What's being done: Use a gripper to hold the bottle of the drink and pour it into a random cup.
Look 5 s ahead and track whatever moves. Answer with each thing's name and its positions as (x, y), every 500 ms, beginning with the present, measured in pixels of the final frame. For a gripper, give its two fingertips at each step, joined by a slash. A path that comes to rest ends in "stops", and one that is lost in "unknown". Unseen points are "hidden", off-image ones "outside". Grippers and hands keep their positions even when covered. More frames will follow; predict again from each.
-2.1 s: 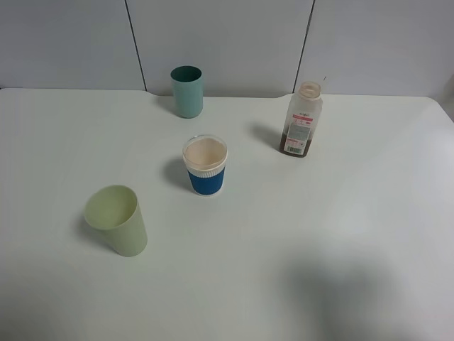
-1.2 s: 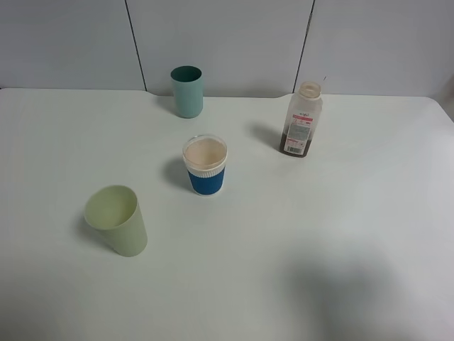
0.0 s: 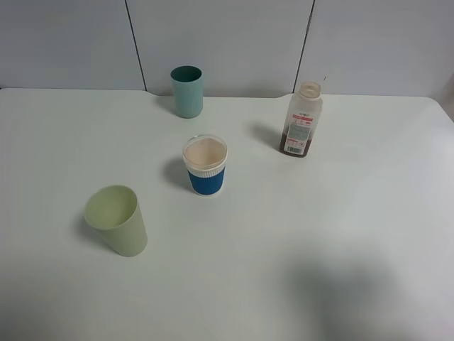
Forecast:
black robot gripper: outside outside outside outside outside (425, 143)/(423, 130) (408, 150)/(407, 137) (412, 147)/(411, 135) (387, 142)/(383, 131) (359, 163)/(356, 152) (342, 148)/(340, 137)

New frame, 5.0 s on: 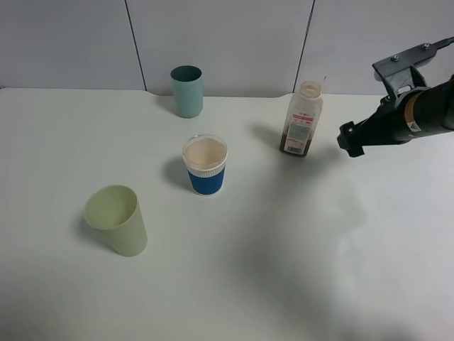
clear plastic drink bottle: (302, 121) (302, 121) (302, 121) (302, 121) (302, 121) (302, 121) (301, 121) (301, 122) (300, 121) (289, 102) (271, 85)
black robot gripper: (340, 146)/(338, 136) (331, 148)/(341, 136) (330, 159)/(348, 145) (321, 154)/(342, 133) (312, 146)/(336, 118) (301, 147)/(324, 114) (291, 150)/(312, 112) (294, 137)/(306, 116) (294, 135)/(306, 114) (282, 117)/(294, 97) (264, 101)/(277, 82)

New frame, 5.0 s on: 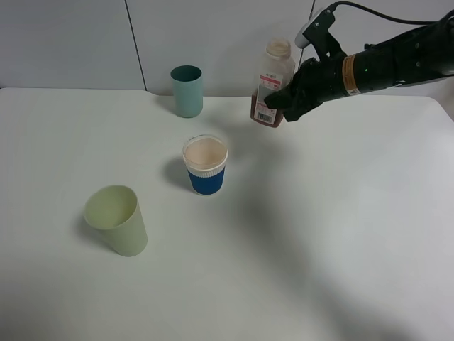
clear plastic drink bottle: (272, 85) (258, 85) (244, 85) (236, 86) (237, 88) (235, 90) (237, 91) (235, 90) (231, 90) (229, 91) (228, 93)
black robot gripper: (265, 101)/(278, 82) (254, 102)/(269, 80) (242, 103)/(259, 79) (237, 104)/(252, 77) (237, 105)/(249, 73) (236, 108)/(243, 72) (244, 107)/(242, 71) (244, 105)/(239, 71) (241, 104)/(234, 70) (241, 104)/(231, 70) (241, 104)/(229, 70)

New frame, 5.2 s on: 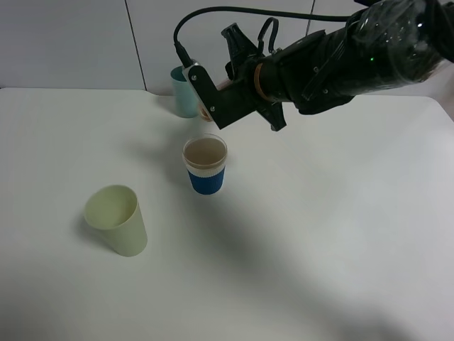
black robot gripper: (241, 104)/(228, 70) (242, 103)/(227, 71) (241, 103)/(226, 71) (239, 104)/(223, 72) (240, 103)/(223, 73) (240, 103)/(221, 74) (240, 102)/(220, 75) (240, 102)/(220, 75) (239, 102)/(220, 74) (238, 99)/(219, 71) (239, 96)/(221, 69)

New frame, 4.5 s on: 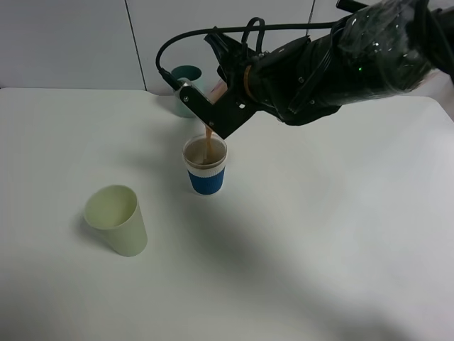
clear plastic drink bottle: (221, 94) (222, 92) (215, 82) (214, 78) (215, 80) (212, 79) (214, 66) (239, 32) (265, 42) (284, 74) (302, 105)
black robot gripper: (238, 99)/(219, 71) (239, 96)/(221, 69) (233, 85)/(215, 59) (233, 78)/(211, 55) (236, 77)/(208, 58) (230, 81)/(207, 56) (224, 78)/(217, 47) (235, 54)/(251, 27) (253, 56)/(269, 38) (269, 92)/(282, 74) (284, 128)/(294, 110)

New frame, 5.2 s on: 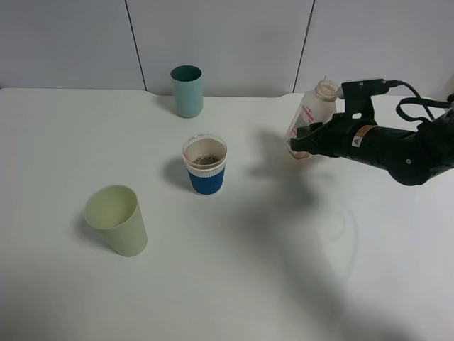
black robot gripper: (292, 145)/(300, 128) (292, 150)/(301, 133) (292, 154)/(302, 136) (293, 160)/(303, 138) (288, 159)/(317, 130) (302, 125)/(328, 105) (319, 90)/(339, 79) outside outside outside outside

